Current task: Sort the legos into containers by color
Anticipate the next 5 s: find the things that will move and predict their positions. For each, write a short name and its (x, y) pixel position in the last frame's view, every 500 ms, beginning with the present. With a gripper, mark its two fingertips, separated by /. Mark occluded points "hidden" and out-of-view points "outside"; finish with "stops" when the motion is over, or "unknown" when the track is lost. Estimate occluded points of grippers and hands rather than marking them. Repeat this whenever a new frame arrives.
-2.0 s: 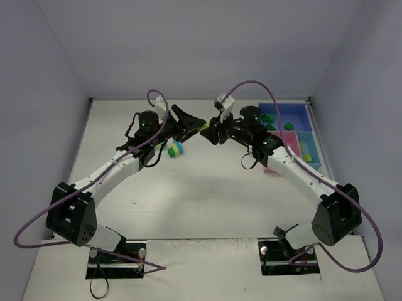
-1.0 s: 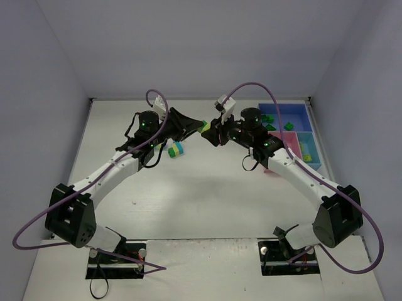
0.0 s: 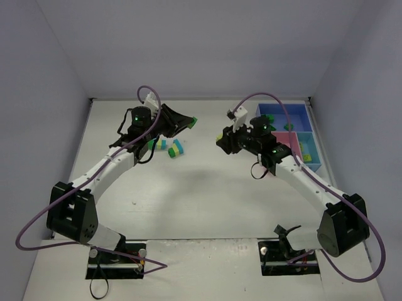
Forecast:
green lego brick: (192, 122) (185, 136) (185, 139) (192, 134) (201, 127) (205, 123) (206, 122) (215, 119) hidden hidden hidden
lime lego brick: (220, 138) hidden (305, 150) hidden (302, 149) (302, 149) (302, 149) (302, 149) hidden (302, 149) hidden
robot's left gripper: (190, 123)/(192, 120) (182, 136)/(186, 135) (181, 138)/(185, 138) (191, 134)/(194, 133) (201, 127)/(203, 124) (203, 124)/(204, 121) (203, 125)/(204, 122) (190, 130)/(198, 118) (165, 142)/(180, 139) (171, 147)/(185, 154) (171, 148)/(180, 155)
robot's right gripper: (218, 142)/(222, 139) (293, 138)/(298, 141) (304, 143)/(314, 153) (258, 119)/(273, 120) (213, 131)/(225, 121) (199, 135)/(208, 126) (199, 126)/(202, 123) (216, 118)/(220, 116) (273, 112)/(279, 113) (268, 107)/(282, 109) (248, 112)/(262, 113)

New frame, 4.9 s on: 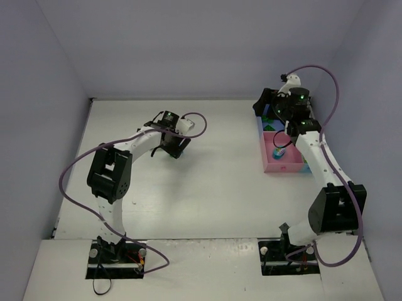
small green lego brick: (171, 152) hidden hidden hidden hidden hidden hidden hidden hidden hidden (190, 169)
curved lime lego brick: hidden hidden (189, 146) (190, 147) (192, 147) (193, 148) (196, 148) (207, 144) (221, 138) (228, 137) (227, 140)
long teal lego brick: hidden hidden (192, 143) (193, 143) (195, 144) (196, 144) (199, 145) (211, 140) (225, 134) (233, 133) (231, 136)
robot's left gripper: (171, 149)/(180, 156) (173, 152)/(178, 155) (176, 148)/(179, 151) (184, 146)/(187, 150) (187, 145)/(189, 149) (187, 146)/(190, 150) (190, 147)/(192, 151) (188, 151)/(191, 155) (189, 152)/(192, 155) (194, 157)/(197, 160) (189, 161)/(198, 169)
robot's right gripper: (254, 106)/(268, 107) (243, 125)/(256, 126) (223, 128)/(236, 128) (197, 135)/(208, 136) (189, 142)/(198, 144) (191, 144)/(193, 144) (194, 145)/(197, 145) (208, 136)/(211, 137) (224, 134)/(227, 135) (231, 137)/(235, 137) (231, 139)/(235, 139)

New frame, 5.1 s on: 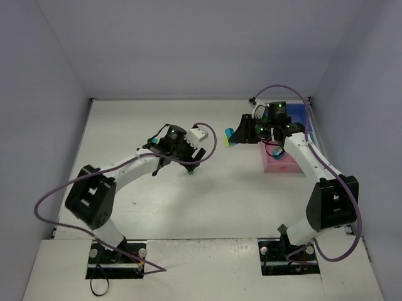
curved lime lego brick: (226, 140) (219, 138) (208, 133) (206, 136) (203, 139) (199, 143) (198, 140) (206, 124) (210, 121) (218, 121) (251, 129)
long teal lego brick: (231, 137) (222, 133) (211, 127) (219, 125) (240, 120) (270, 133) (280, 150) hidden hidden hidden hidden
robot's left gripper: (190, 153)/(200, 163) (195, 135)/(203, 144) (206, 129)/(210, 136) (209, 131)/(209, 133) (204, 137)/(205, 139) (199, 141)/(200, 143) (198, 139)/(200, 139) (203, 123)/(204, 121) (210, 120)/(211, 118) (211, 121)/(212, 119) (189, 138)/(201, 133)
robot's right gripper: (229, 141)/(232, 141) (223, 138)/(224, 136) (213, 133)/(214, 129) (212, 133)/(212, 130) (235, 126)/(237, 124) (269, 139)/(274, 141) (265, 140)/(279, 144) (222, 131)/(235, 123) (206, 128)/(217, 118) (208, 125)/(210, 122) (256, 128)/(260, 127)

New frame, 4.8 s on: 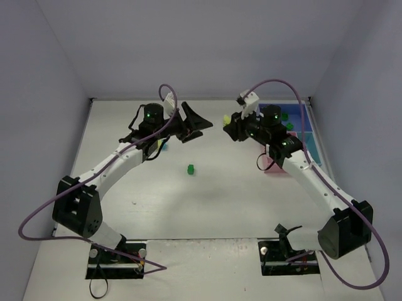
small green lego brick: (190, 169) (190, 169) (190, 169) (190, 169) (190, 169) (190, 169) hidden hidden (268, 124) hidden hidden
curved lime lego brick: (227, 120) (282, 140) (306, 149) (306, 150) (307, 150) (307, 150) (307, 150) (307, 150) hidden hidden hidden
robot's left gripper: (204, 132)/(211, 124) (174, 148)/(189, 146) (169, 158)/(185, 157) (168, 158)/(183, 157) (155, 151)/(171, 149) (150, 155)/(168, 153) (150, 156)/(167, 154) (149, 156)/(166, 155) (153, 138)/(169, 141) (152, 130)/(163, 141) (153, 137)/(160, 147)
robot's right gripper: (224, 127)/(228, 125) (299, 135)/(303, 137) (304, 142)/(313, 147) (270, 129)/(284, 134) (192, 155)/(208, 152) (183, 168)/(193, 166) (193, 164)/(196, 164) (269, 108)/(273, 109) (264, 112)/(277, 116) (258, 107)/(272, 109) (242, 134)/(256, 135)

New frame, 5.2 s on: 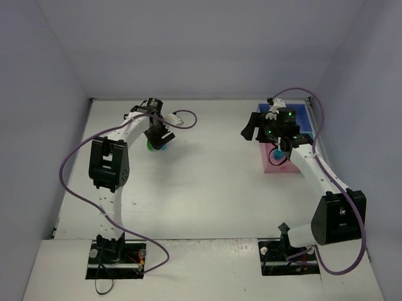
small teal lego brick: (163, 145) (164, 144) (174, 135) (193, 138) (196, 138) (212, 135) (255, 134) (272, 150) (271, 153) (271, 153) hidden
lime lego brick: (159, 144) hidden (171, 137) (189, 140) (191, 140) (190, 144) (188, 150) (191, 147) (195, 145) (199, 143) (199, 143)
small teal lego brick: (155, 144) (156, 147) (167, 142) (186, 145) (187, 144) (186, 148) (184, 154) (187, 152) (192, 150) (196, 147) (196, 148)
green lego brick: (150, 144) (152, 148) (164, 146) (183, 148) (184, 147) (183, 150) (181, 156) (184, 154) (189, 152) (193, 150) (193, 150)
robot's left gripper: (154, 138)/(160, 148) (159, 144)/(161, 147) (168, 137)/(170, 141) (189, 139)/(191, 143) (189, 136)/(190, 141) (187, 143)/(189, 147) (185, 147)/(187, 151) (190, 147)/(192, 151) (195, 142)/(196, 146) stops
robot's right gripper: (241, 133)/(256, 134) (239, 136)/(253, 137) (219, 133)/(231, 133) (193, 132)/(203, 133) (192, 135)/(195, 136) (200, 136)/(202, 137) (261, 131)/(265, 133) (268, 141)/(282, 148) (217, 133)/(226, 136) (195, 137)/(204, 139) (195, 139)/(199, 140)

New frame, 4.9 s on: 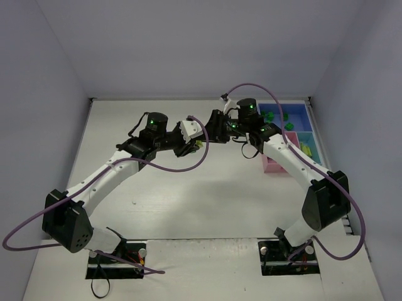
lime lego brick: (199, 143) (200, 144) (200, 145) (201, 146) (201, 147) (201, 147) (201, 147) (215, 139) (270, 133) (303, 139) (306, 145)
small teal lego brick: (196, 147) (196, 149) (196, 150) (195, 152) (195, 153) (195, 152) (195, 152) (193, 151) (189, 151) stops
robot's left gripper: (197, 141)/(199, 145) (197, 141)/(199, 145) (197, 141)/(199, 146) (195, 141)/(198, 152) (197, 144)/(199, 154) (197, 146)/(199, 153) (196, 146)/(198, 152) (196, 147)/(197, 152) (190, 150)/(192, 154) stops
robot's right gripper: (195, 139)/(199, 140) (193, 141)/(199, 142) (194, 143)/(197, 144) (195, 144)/(198, 145) (194, 145)/(197, 146) (194, 146)/(197, 146) (195, 145)/(198, 146) (205, 139)/(208, 140) (266, 127)/(271, 129) (308, 137)/(312, 141) (293, 132)/(304, 141)

